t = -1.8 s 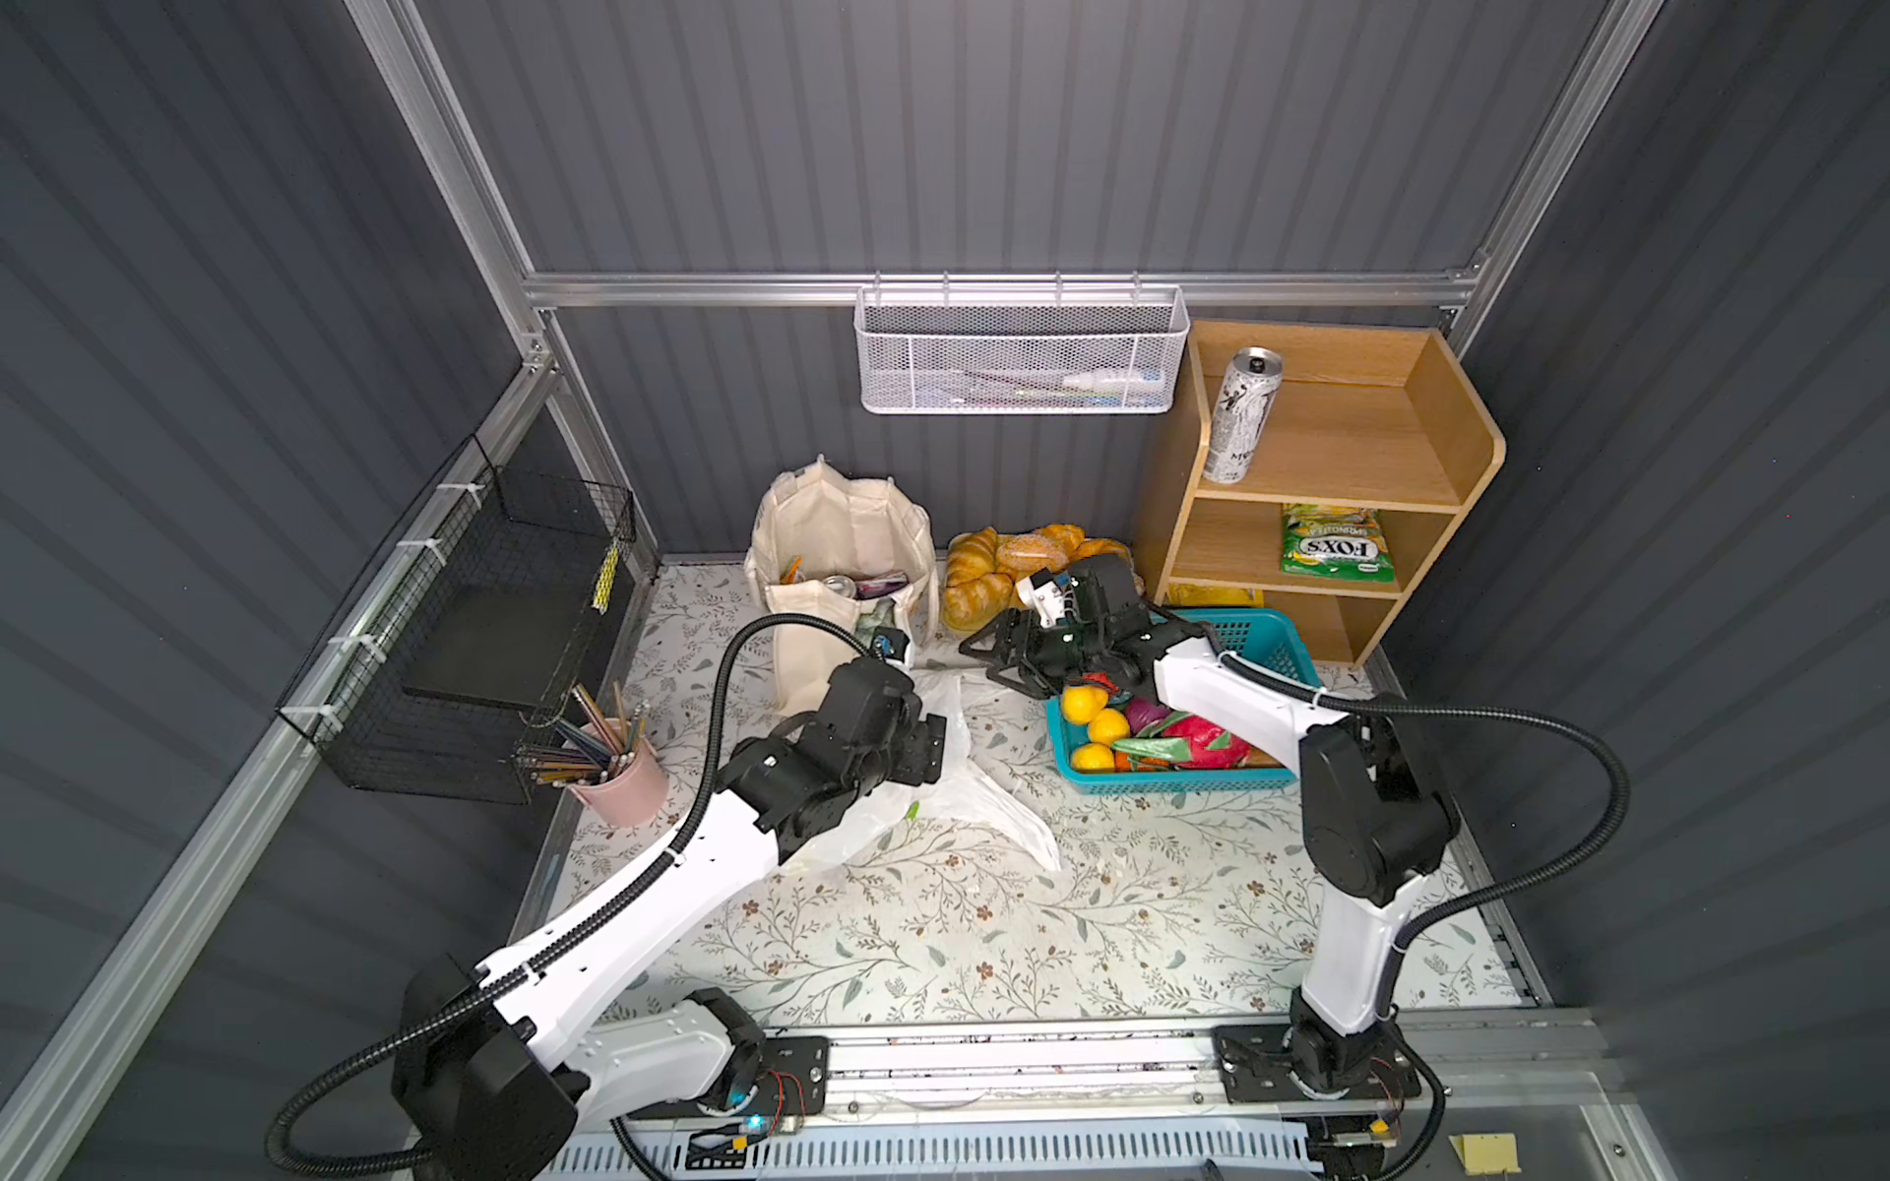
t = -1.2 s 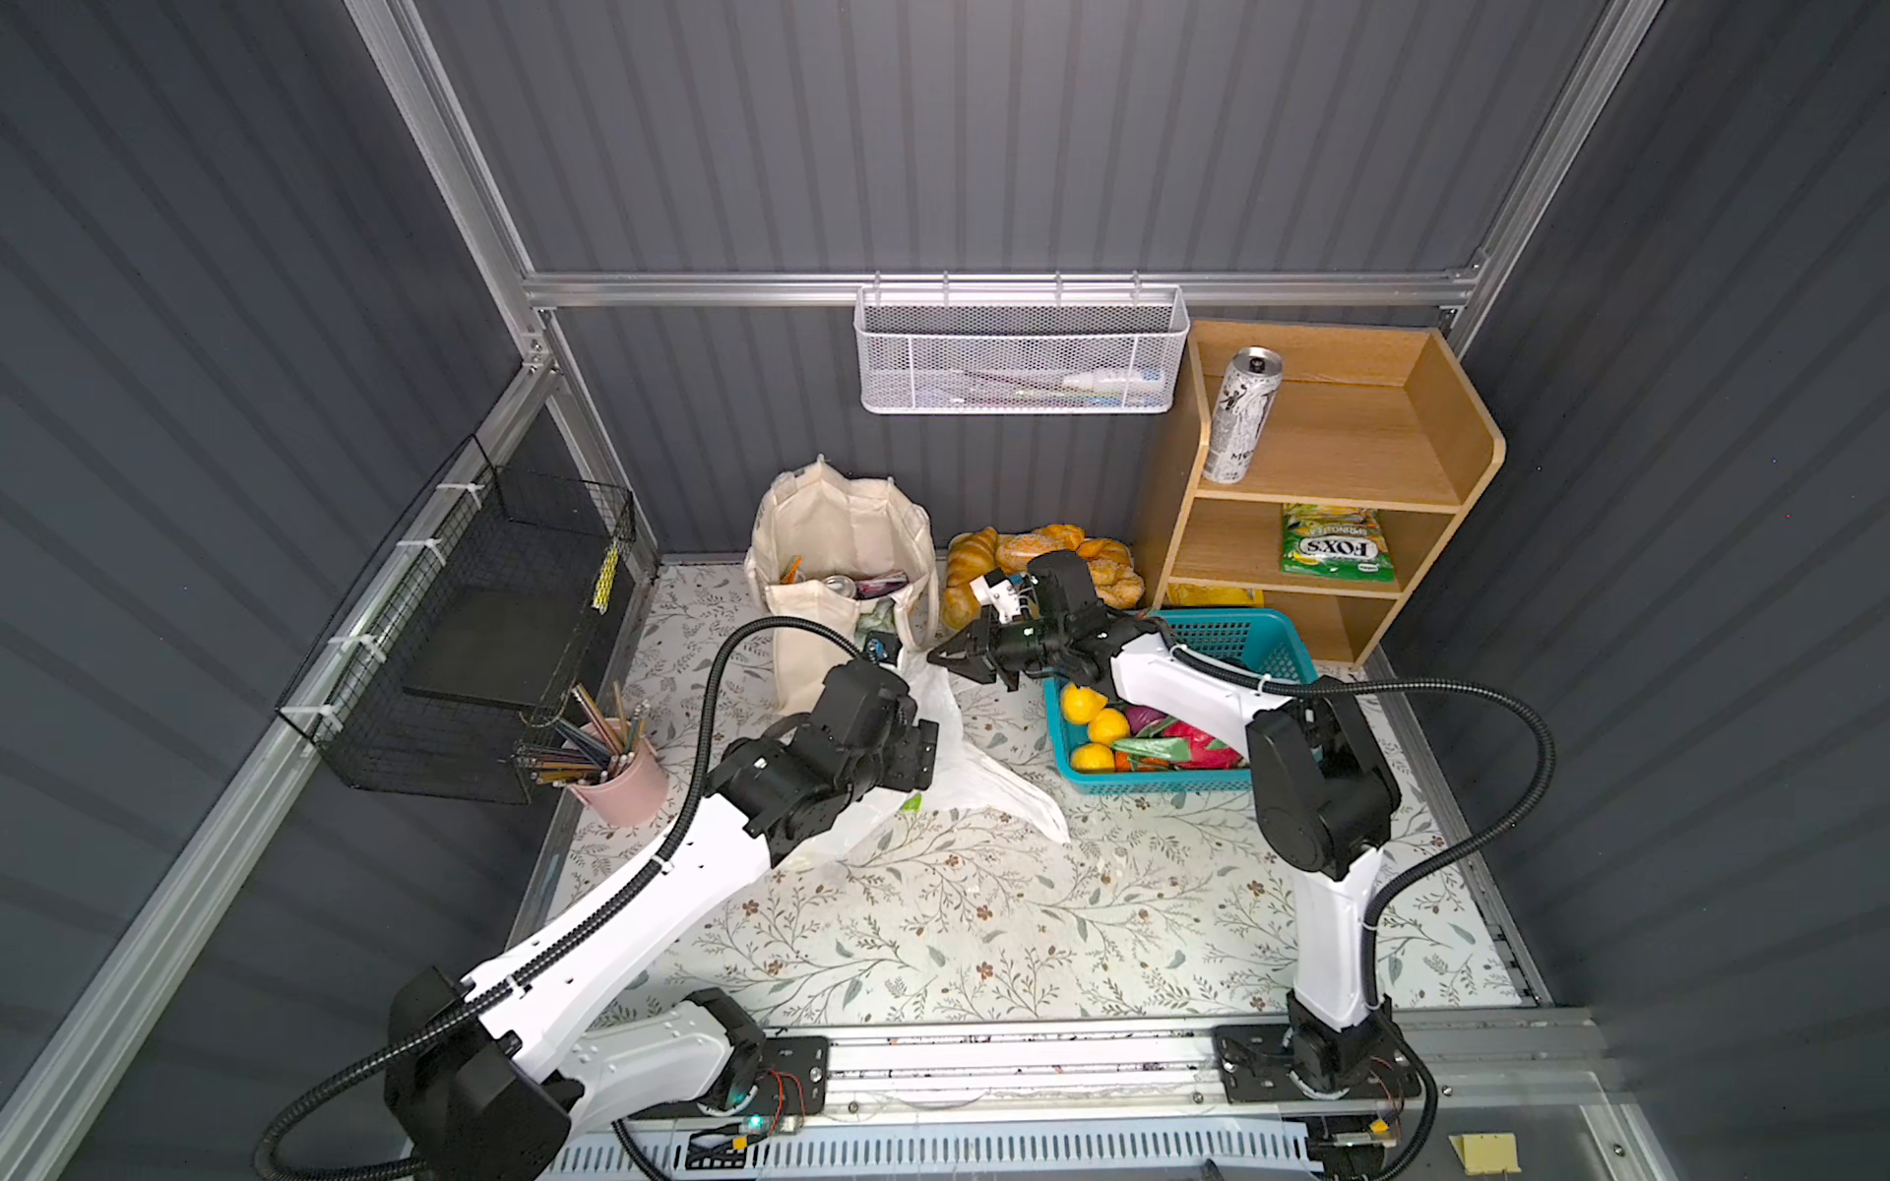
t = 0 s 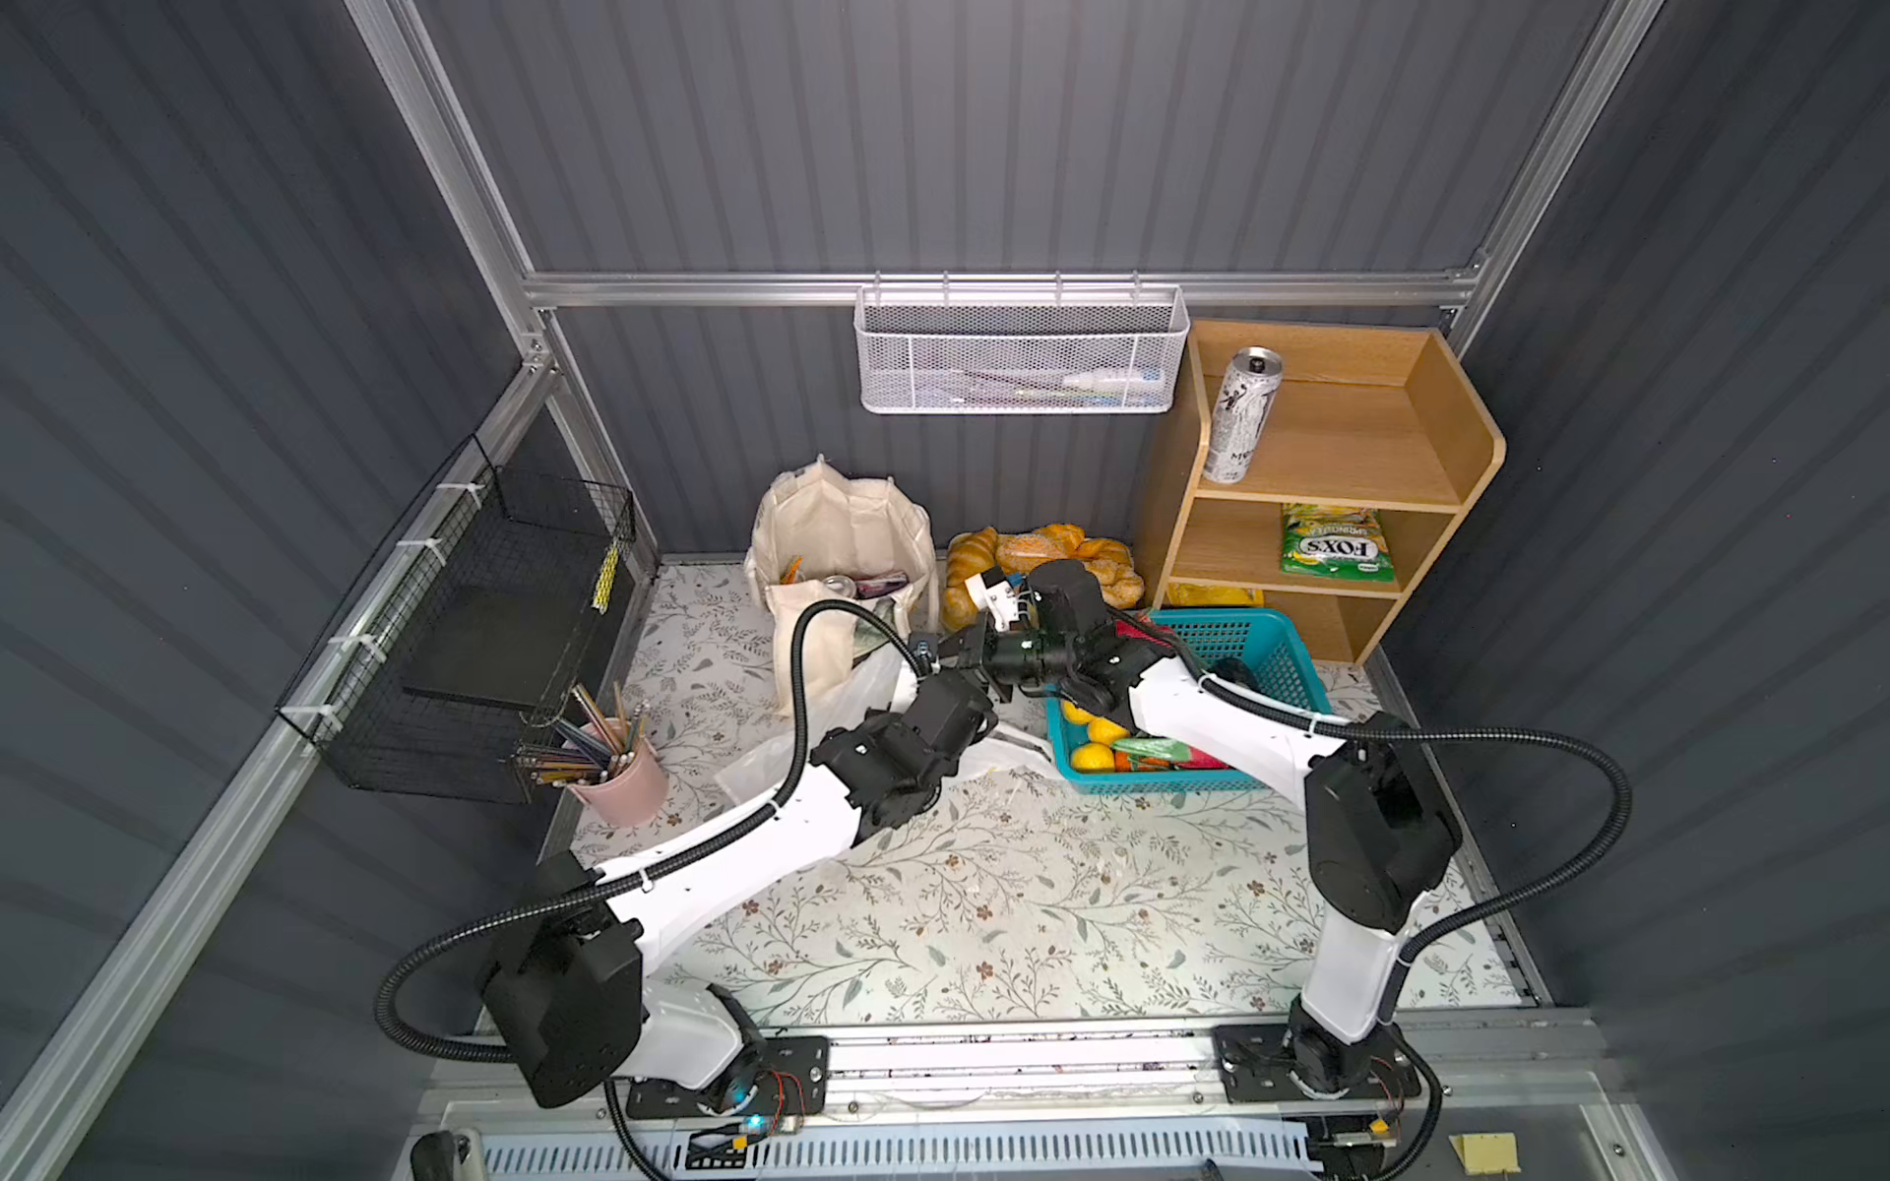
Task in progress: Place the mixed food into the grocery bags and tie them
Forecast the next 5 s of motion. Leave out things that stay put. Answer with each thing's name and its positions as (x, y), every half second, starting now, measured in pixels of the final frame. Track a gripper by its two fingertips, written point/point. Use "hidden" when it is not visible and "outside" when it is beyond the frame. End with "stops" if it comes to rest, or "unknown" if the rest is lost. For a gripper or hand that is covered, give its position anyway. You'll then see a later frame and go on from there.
white plastic bag: (877, 741) (884, 737) (931, 745) (948, 759) stops
robot's left gripper: (909, 714)/(921, 715) (918, 713)/(919, 713) (930, 720)/(931, 720) (945, 726)/(946, 726) (939, 738)/(939, 738) stops
robot's right gripper: (916, 663)/(917, 664) (937, 640)/(954, 660) (1138, 635)/(1173, 661) (1104, 704)/(1155, 712) (1070, 752)/(1117, 763) (1112, 675)/(1149, 690) (1070, 685)/(1114, 697) (1097, 691)/(1144, 706) (1059, 688)/(1106, 701) (1070, 693)/(1103, 702) (1095, 686)/(1126, 696)

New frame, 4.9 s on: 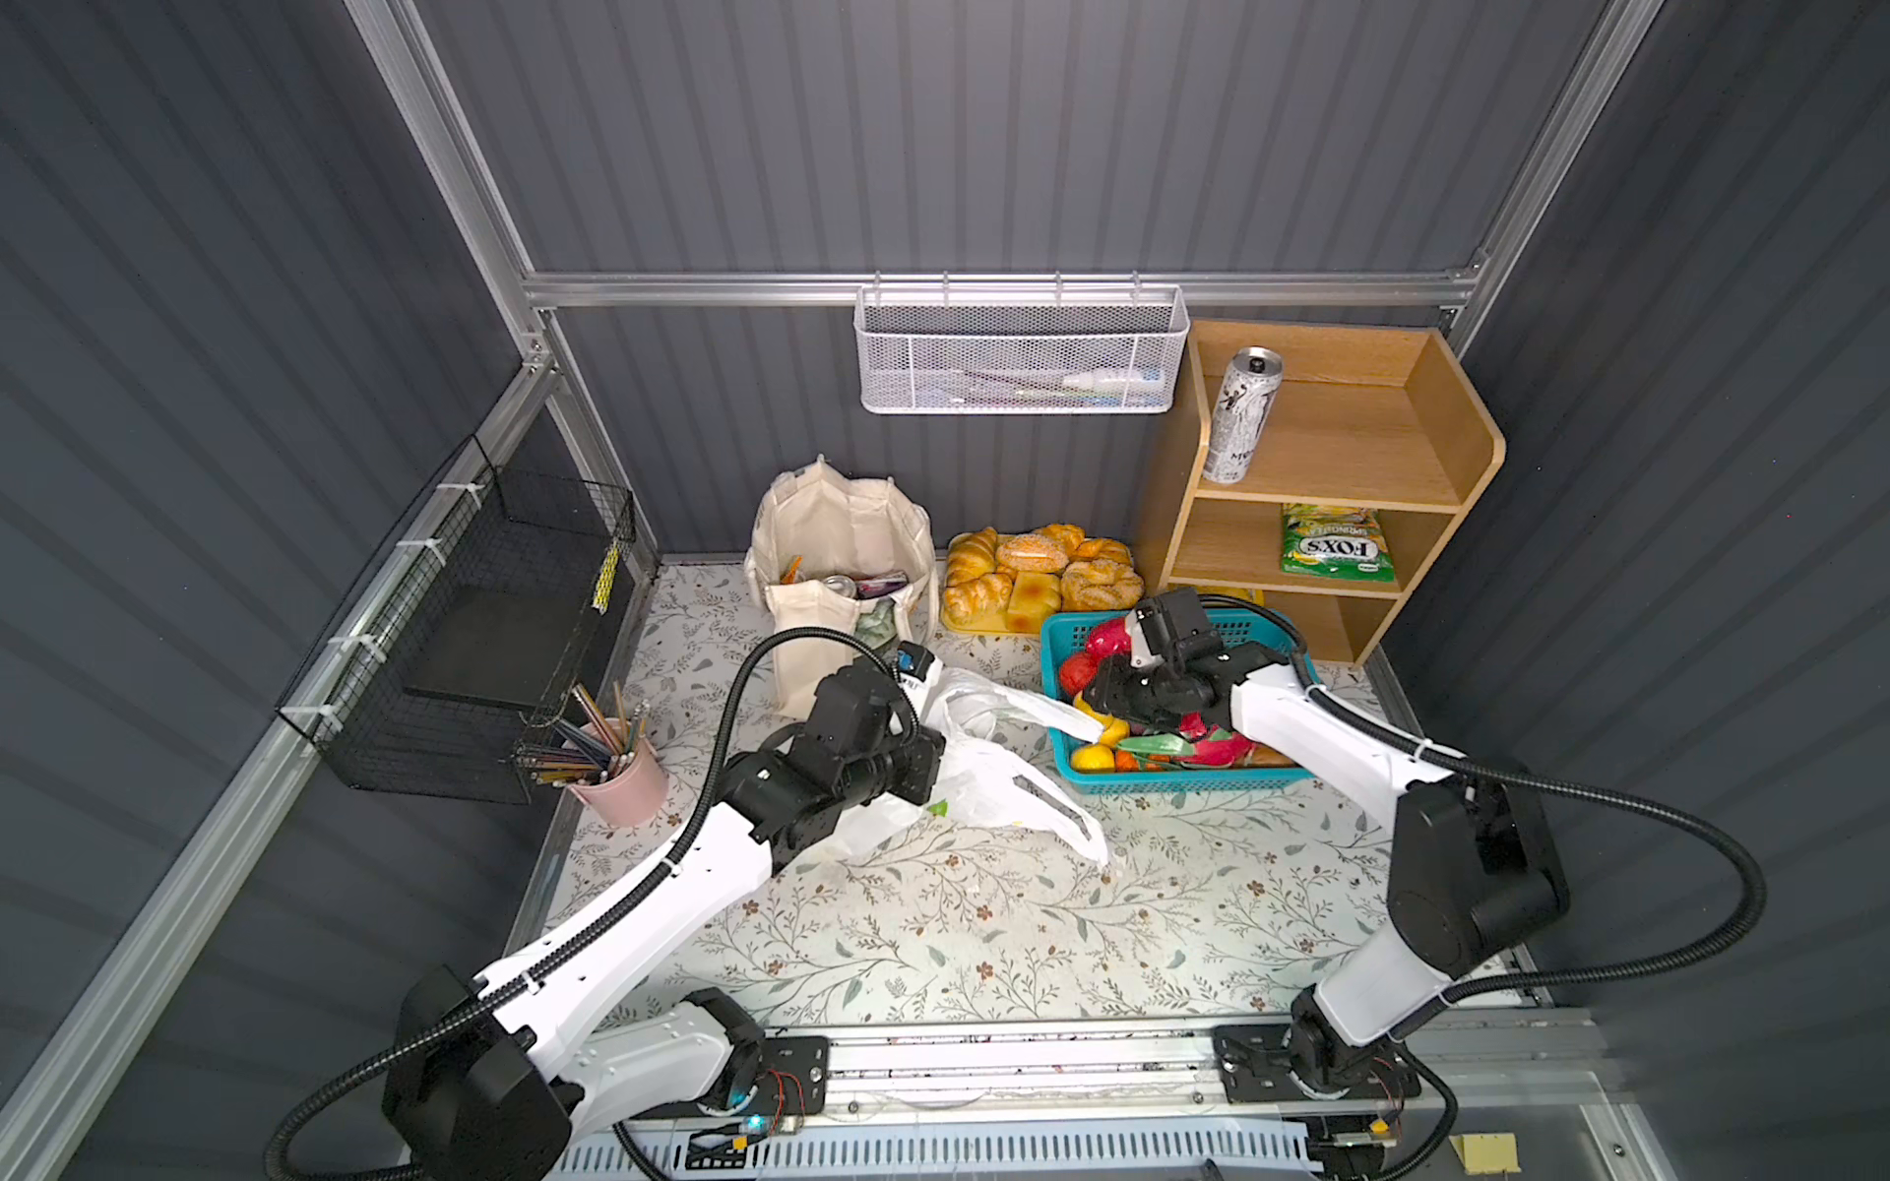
white plastic bag: (948, 768) (943, 773) (930, 764) (926, 778) (924, 800) (922, 798) (898, 792) (884, 806) (889, 804) (895, 800) (951, 785)
yellow lemon: (1093, 706) (1083, 720) (1029, 747) (1014, 745) (1007, 738) (1004, 741) (1019, 733) (1068, 700) (1077, 707) (1081, 712) (1051, 729)
robot's left gripper: (938, 739)/(939, 739) (942, 742)/(942, 742) (963, 741)/(964, 741) (976, 742)/(977, 742) (989, 743)/(990, 744) (954, 732)/(991, 749) (919, 722)/(966, 738) (921, 697)/(972, 716) (905, 696)/(955, 720) (947, 715)/(948, 716) (1008, 723)/(1009, 724)
robot's right gripper: (1086, 694)/(1117, 704) (1100, 692)/(1129, 698) (1012, 742)/(1039, 742) (1031, 707)/(1057, 710) (987, 734)/(1014, 735) (985, 727)/(1011, 729) (998, 721)/(1023, 723) (1075, 678)/(1099, 685) (1077, 690)/(1101, 696) (1082, 695)/(1104, 701) (1053, 713)/(1073, 717)

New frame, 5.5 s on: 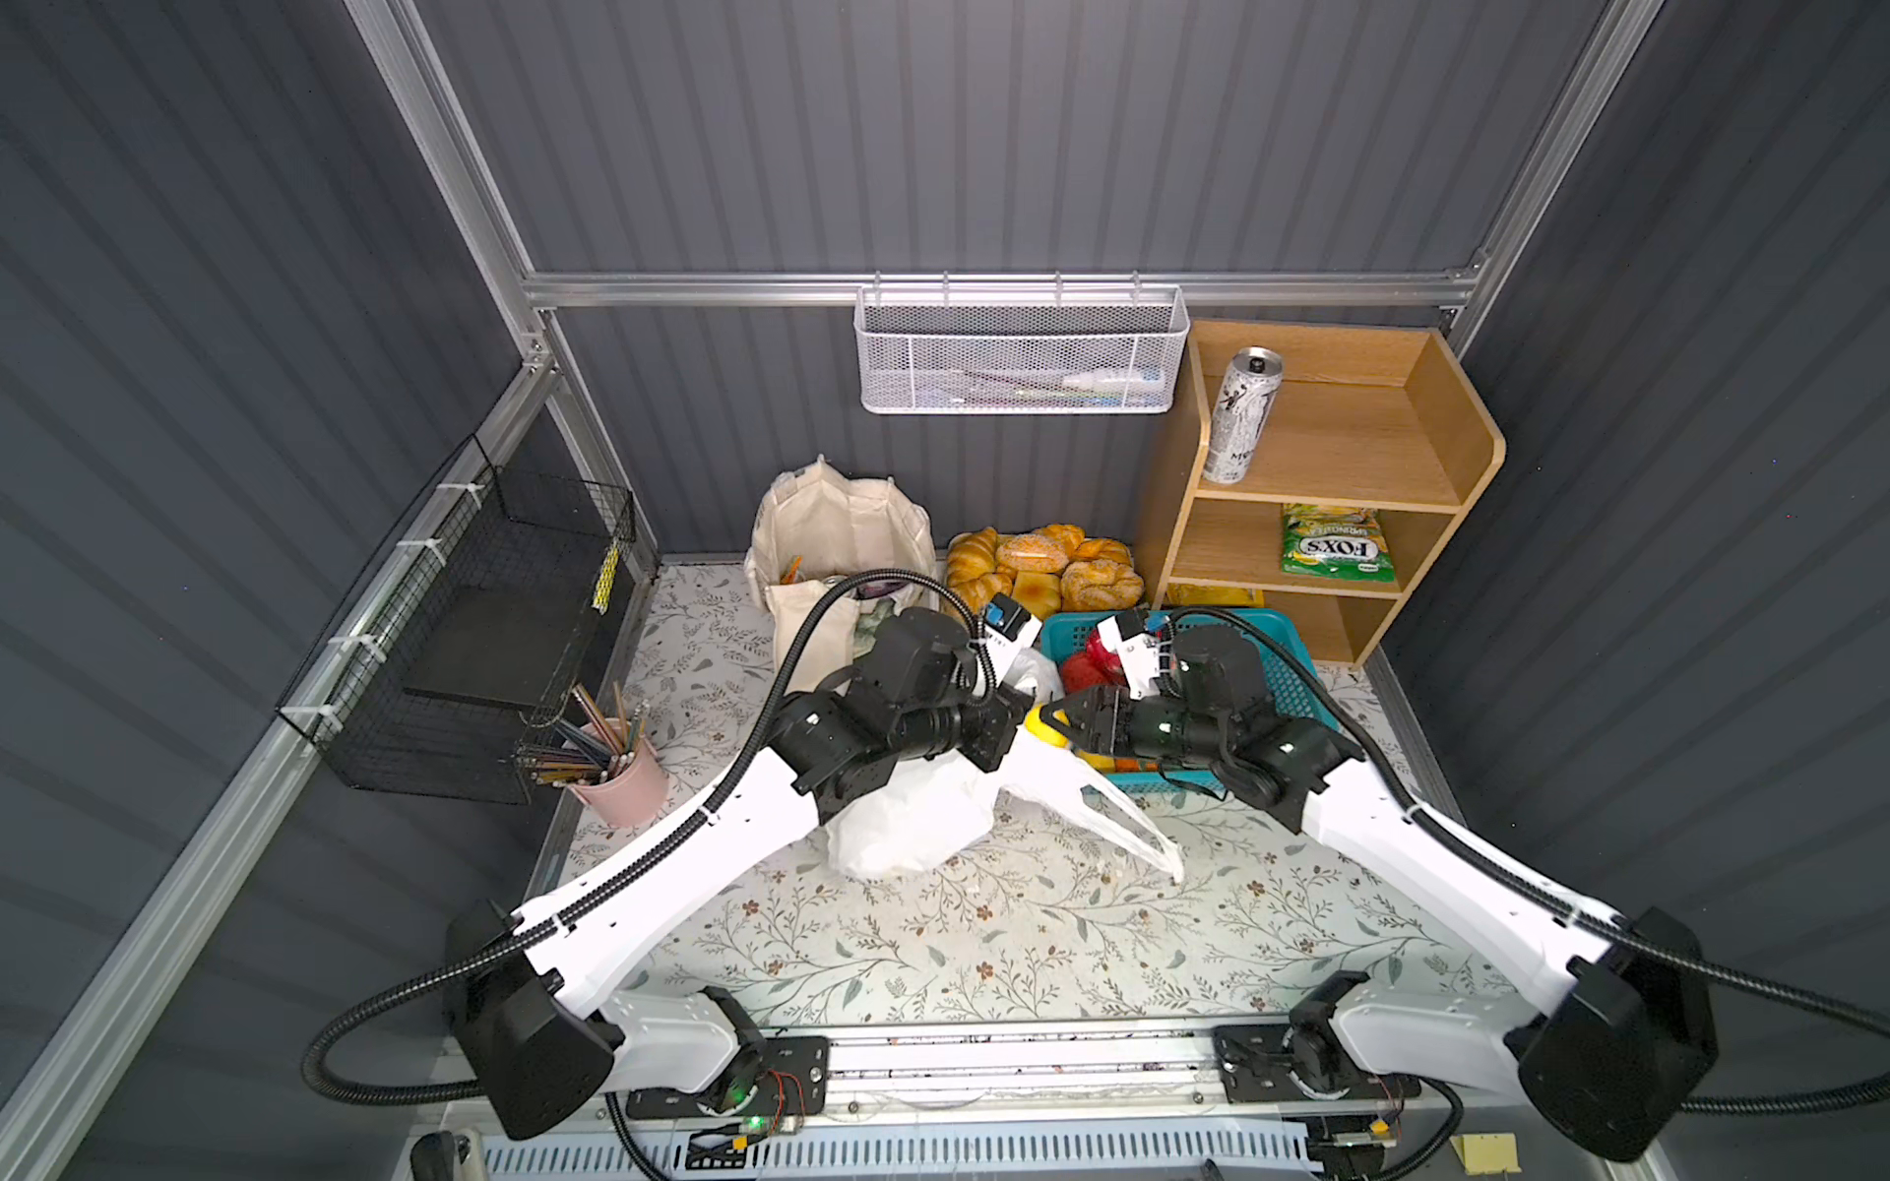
yellow lemon: (1045, 726) (1065, 715) (1045, 732) hidden hidden hidden (1090, 688) (1152, 673) (1225, 655) (1225, 655) (1105, 738)
robot's left gripper: (1032, 704)/(1033, 704) (1049, 713)/(1049, 713) (1033, 741)/(1034, 741) (1033, 714)/(1033, 715) (1057, 699)/(1057, 699) (1063, 686)/(1063, 687) (1015, 706)/(1016, 707) (1008, 715)/(1009, 715) stops
robot's right gripper: (1044, 713)/(1063, 716) (1060, 692)/(1081, 695) (1018, 721)/(1042, 723) (960, 746)/(976, 749) (995, 714)/(1012, 715) (1010, 704)/(1028, 708) (1079, 677)/(1098, 681) (1156, 655)/(1179, 665) (1227, 636)/(1253, 656) (1227, 640)/(1251, 660) (1110, 722)/(1130, 726)

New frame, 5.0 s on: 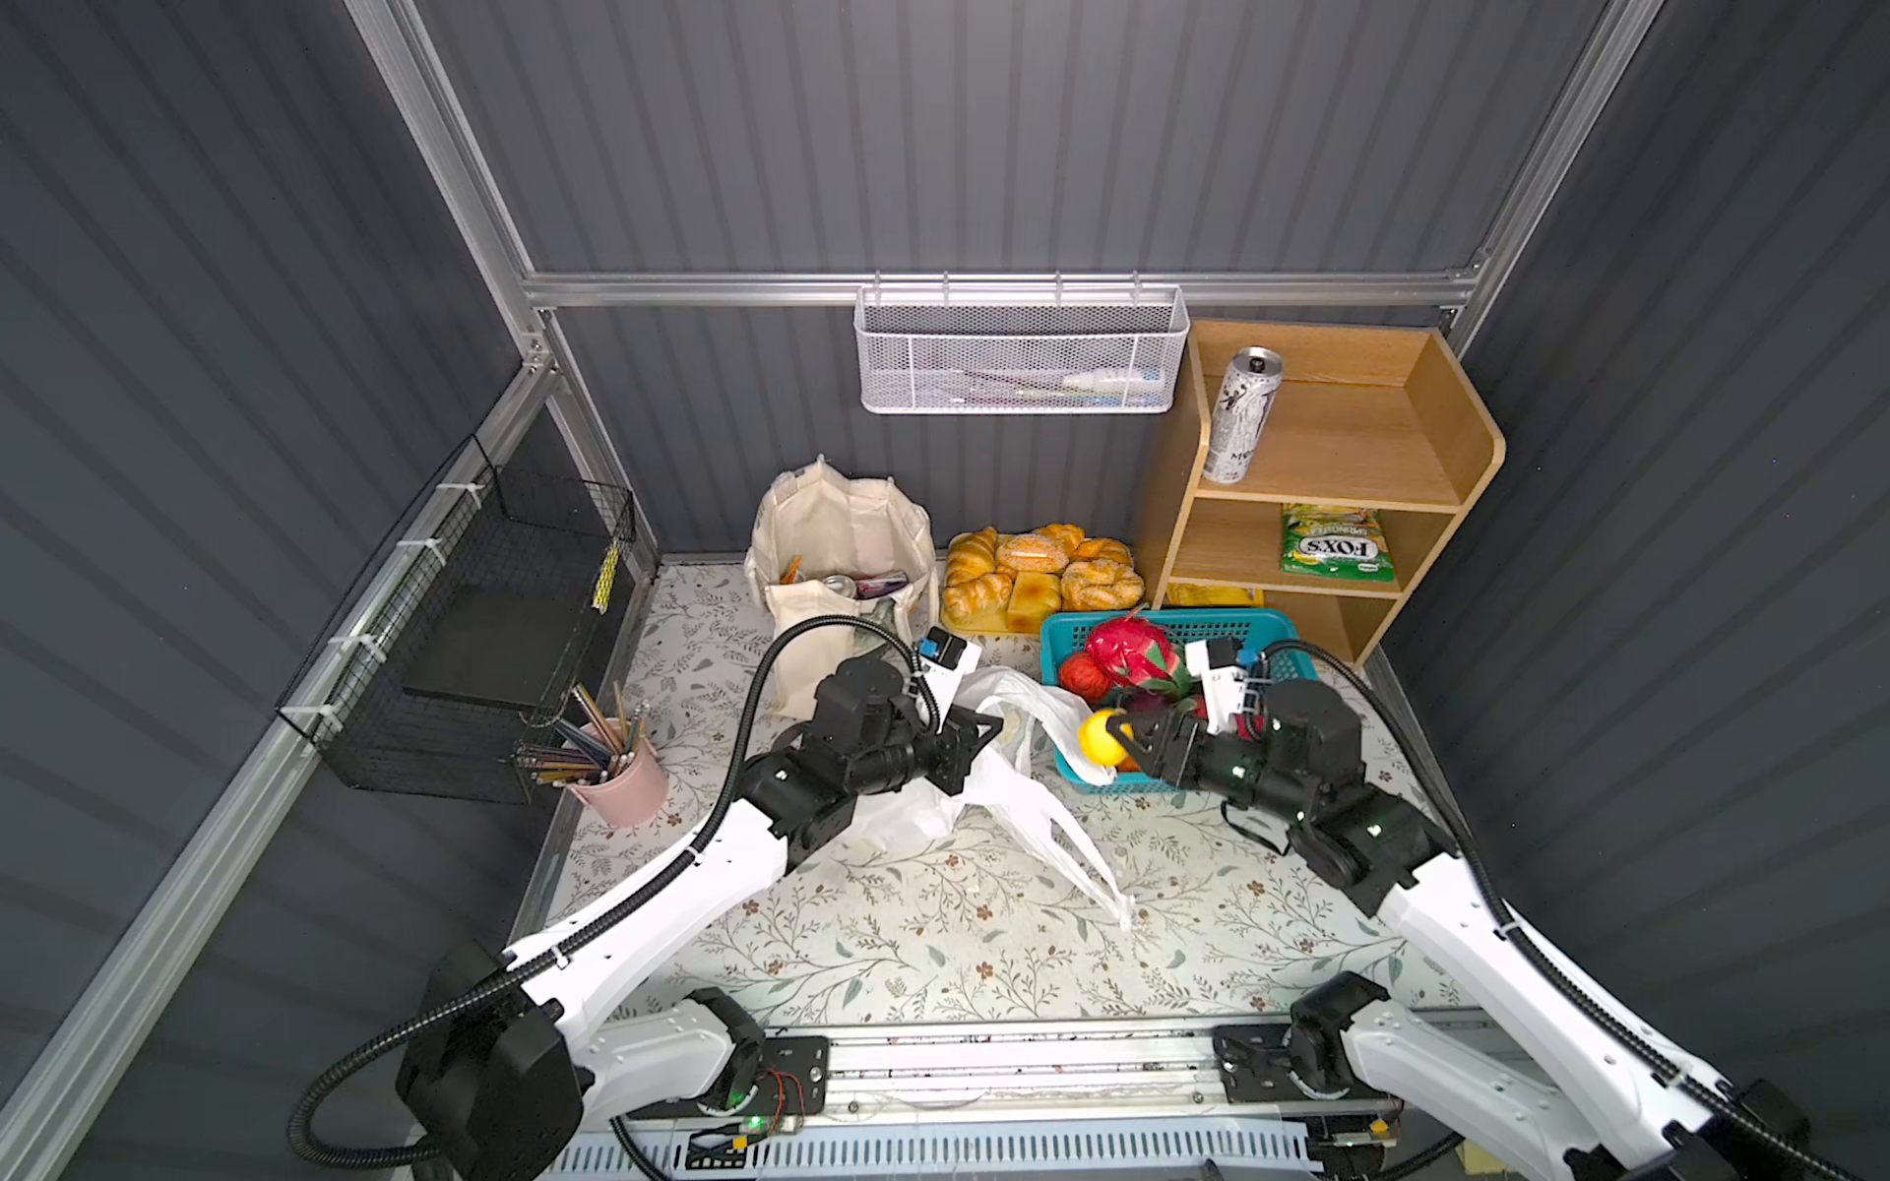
yellow lemon: (1105, 738) (1043, 768) hidden hidden (1096, 720) hidden hidden hidden hidden (1279, 717) (1279, 717)
robot's right gripper: (1110, 721)/(1130, 726) (1039, 754)/(1061, 759) (983, 739)/(1021, 742) (1003, 733)/(1044, 734) (1083, 696)/(1120, 702) (1152, 654)/(1193, 673) (1207, 690)/(1256, 721) (1239, 657)/(1287, 691) (1184, 619)/(1234, 642) (1115, 659)/(1181, 642) (1102, 655)/(1164, 631)

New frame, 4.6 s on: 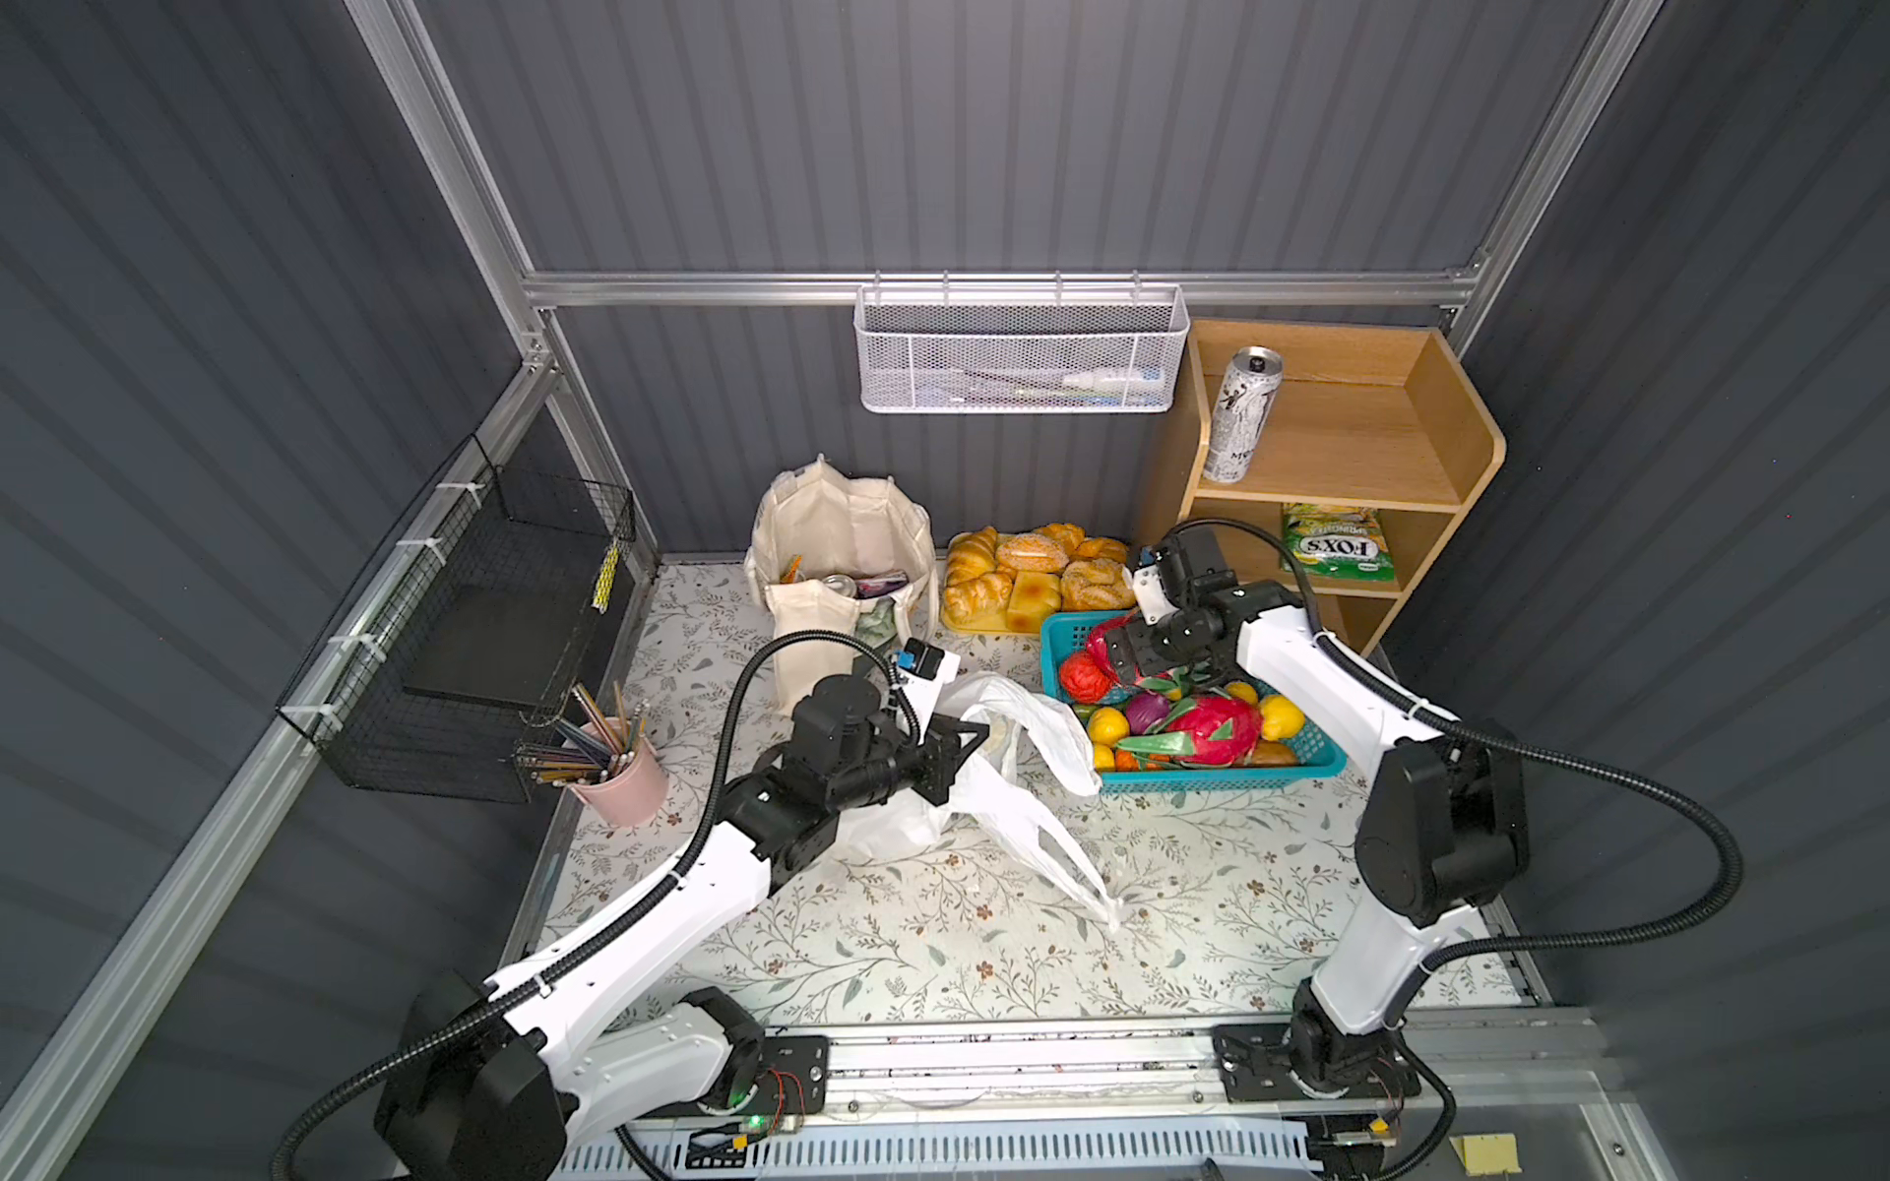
robot's right gripper: (1111, 661)/(1176, 639) (1101, 655)/(1164, 631) (1112, 670)/(1175, 646) (1103, 666)/(1165, 641) (1106, 663)/(1166, 642) (1141, 596)/(1190, 587) (1122, 652)/(1192, 641) (1104, 668)/(1165, 639) (1103, 660)/(1160, 633) (1130, 645)/(1179, 632) (1147, 647)/(1217, 646)

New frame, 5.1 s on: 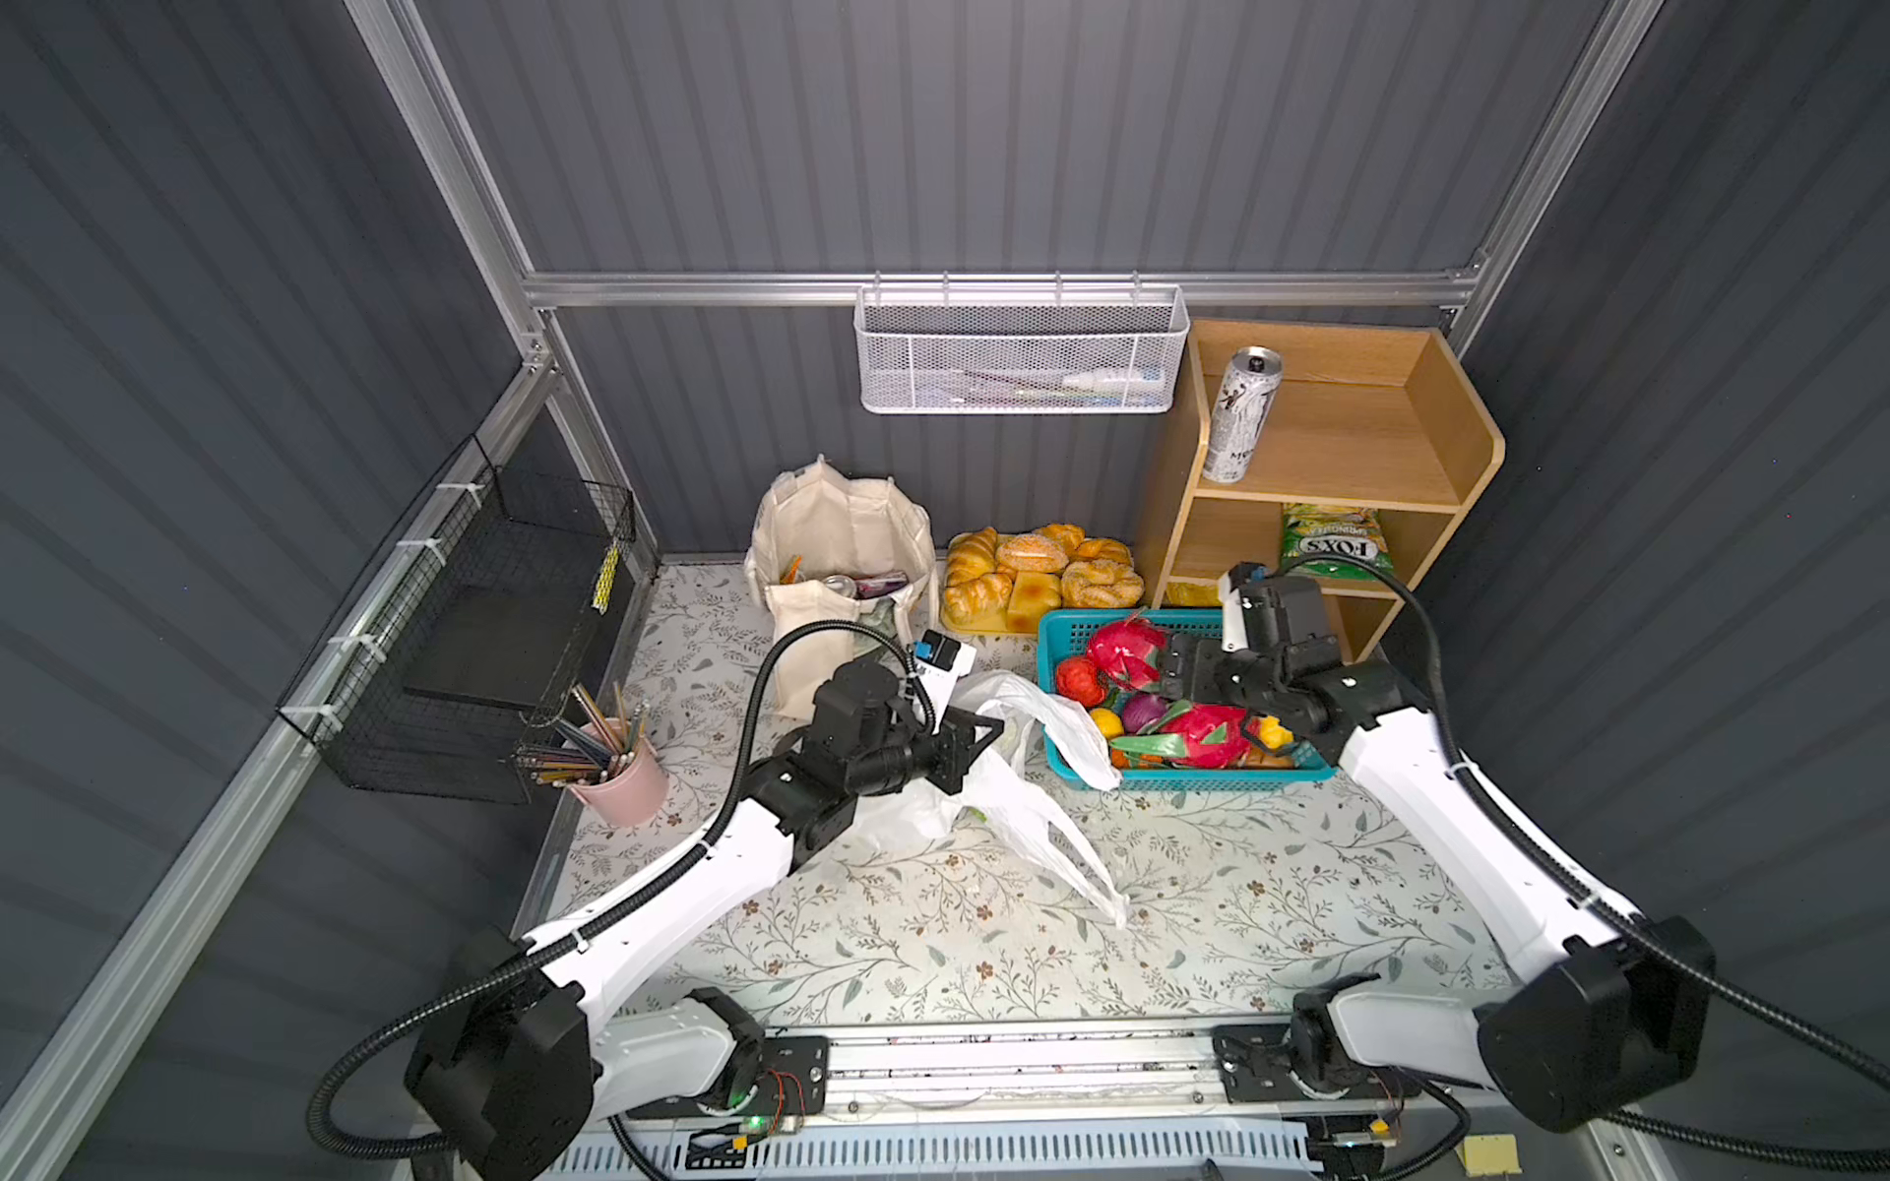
robot's right gripper: (1160, 660)/(1236, 668) (1199, 711)/(1263, 755) (1187, 705)/(1244, 755) (1193, 696)/(1224, 728) (1215, 680)/(1242, 706) (1218, 696)/(1278, 737) (1214, 694)/(1269, 741) (1234, 698)/(1263, 727) (1232, 692)/(1272, 733) (1226, 700)/(1250, 724) (1256, 675)/(1274, 693)

